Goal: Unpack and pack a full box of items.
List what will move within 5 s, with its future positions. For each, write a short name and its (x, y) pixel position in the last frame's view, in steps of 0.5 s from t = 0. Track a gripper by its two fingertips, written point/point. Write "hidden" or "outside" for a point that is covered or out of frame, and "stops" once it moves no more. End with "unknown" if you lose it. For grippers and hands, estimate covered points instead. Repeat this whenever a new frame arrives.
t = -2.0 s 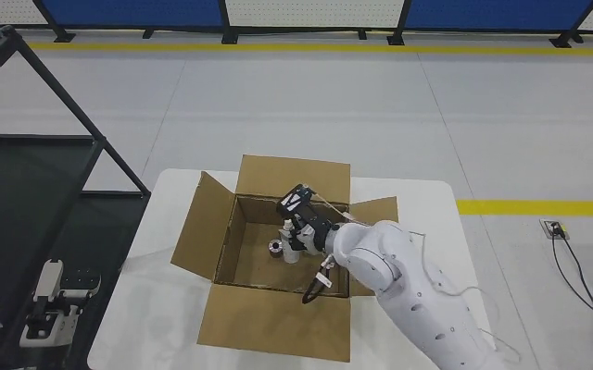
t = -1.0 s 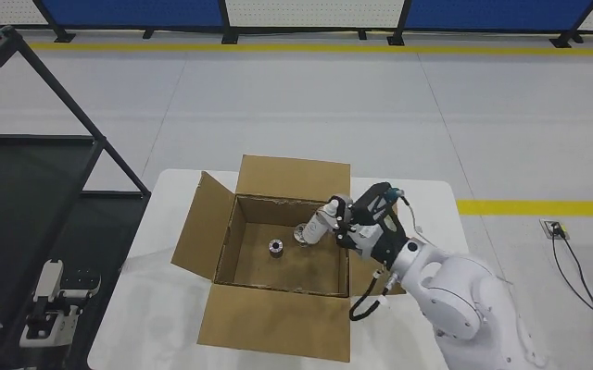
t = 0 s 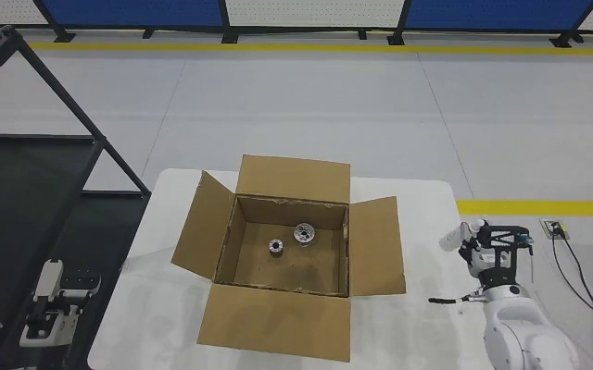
white plastic bottle: (460, 236) (450, 242) (445, 245) stops
robot's right gripper: (466, 221)/(476, 221) (451, 226)/(460, 226) (446, 229)/(457, 229) (432, 228)/(490, 229) (385, 233)/(452, 193) (284, 265)/(323, 206) (252, 266)/(286, 220) (252, 267)/(286, 221) (254, 262)/(284, 220) (263, 255)/(284, 231) (265, 257)/(282, 238)

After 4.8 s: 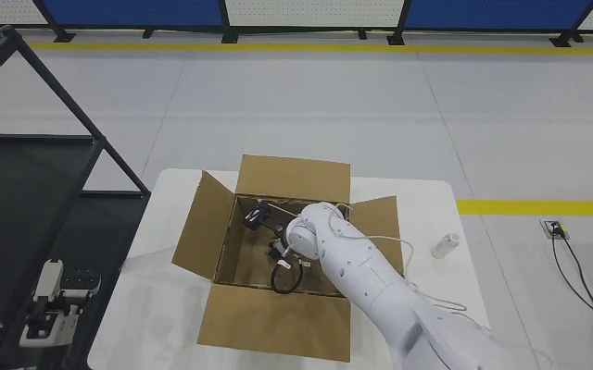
small metal cylinder: (275, 248) (275, 248) (268, 235) (273, 230) (279, 225) (329, 224) (399, 237) (434, 265) (438, 278) stops
robot's right gripper: (265, 255)/(283, 235) (270, 251)/(277, 243) (262, 239)/(268, 231) (258, 228)/(264, 220) (264, 225)/(270, 216) (316, 217)/(326, 210) (399, 235)/(410, 233) (432, 267)/(443, 269) (436, 275)/(446, 278) (434, 273)/(446, 276) (433, 276)/(449, 280)

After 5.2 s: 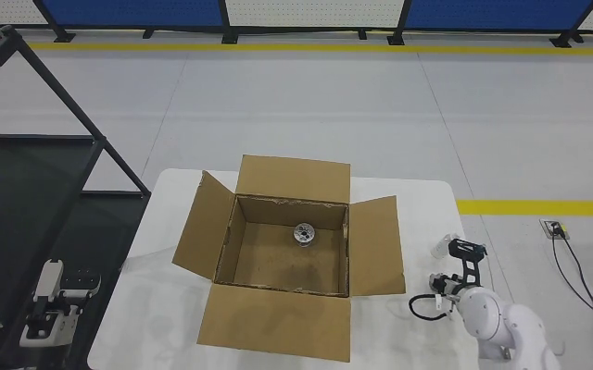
large round metal part: (304, 234) (304, 234) (304, 234) (304, 234) hidden (304, 234) (303, 234) (302, 234) (297, 234) (293, 229) (297, 223)
robot's right gripper: (429, 274)/(455, 282) (430, 252)/(464, 261) (380, 226)/(444, 214) (295, 239)/(343, 199) (268, 252)/(308, 216) (276, 247)/(319, 223) (281, 244)/(325, 226) (287, 241)/(321, 227) (288, 237)/(305, 230) (283, 232)/(300, 223) (283, 231)/(302, 219)

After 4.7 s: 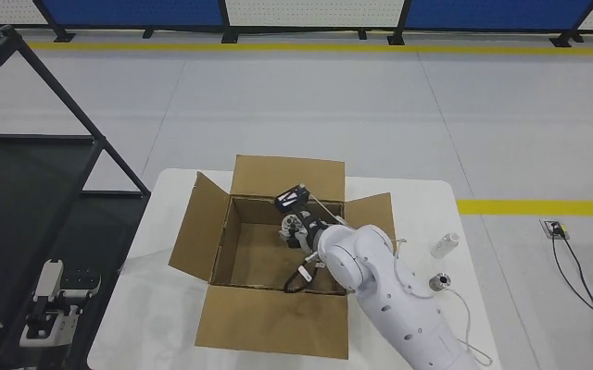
large round metal part: (293, 227) (300, 220) (308, 214) (371, 253) (435, 293) (445, 302) stops
robot's right gripper: (282, 231)/(300, 220) (283, 231)/(302, 219) (297, 217)/(317, 205) (426, 249)/(448, 239) (438, 299)/(460, 292) (432, 306)/(453, 301) (432, 306)/(453, 302) (431, 306)/(455, 301) (424, 308)/(465, 300) (425, 291)/(472, 281) (409, 298)/(425, 278)

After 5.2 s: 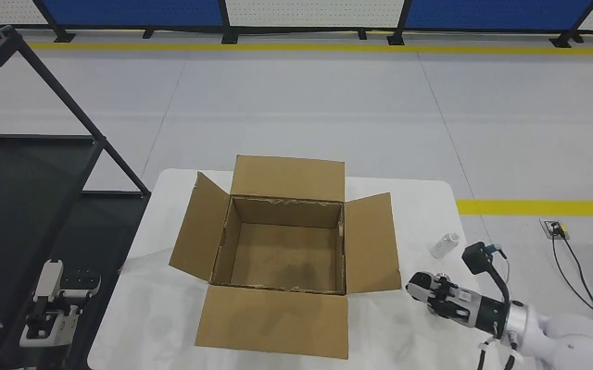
open cardboard box: (283, 250) (283, 250) (283, 250) (283, 250) (284, 250) (287, 249) (293, 248) stops
robot's right gripper: (404, 287)/(409, 280) (394, 276)/(394, 276) (395, 271)/(403, 267) (389, 257)/(402, 256) (384, 242)/(391, 242) (390, 235)/(390, 235) (395, 227)/(395, 227) (394, 228)/(394, 229) (393, 229)/(394, 230) (445, 251)/(466, 244) (458, 294)/(490, 275)

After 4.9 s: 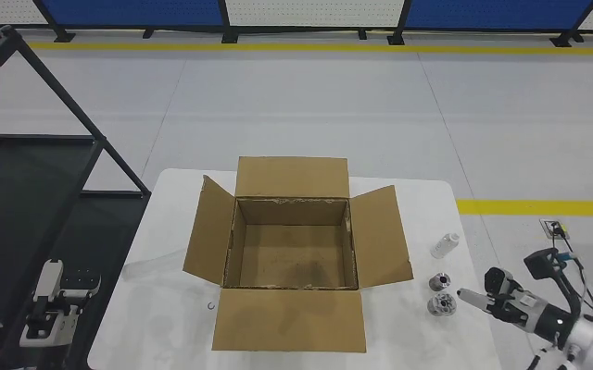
large round metal part: (442, 304) (442, 304) (442, 304) (443, 302) (446, 296) (450, 271) (421, 248) (340, 255) (308, 258) (281, 249) (266, 240)
robot's right gripper: (458, 294)/(490, 275) (443, 309)/(484, 281) (432, 318)/(474, 295) (424, 314)/(463, 294) (434, 299)/(451, 291) (439, 272)/(458, 264) (407, 254)/(429, 237) (322, 262)/(341, 243) (297, 261)/(316, 242) (274, 257)/(292, 240) (246, 238)/(264, 227)

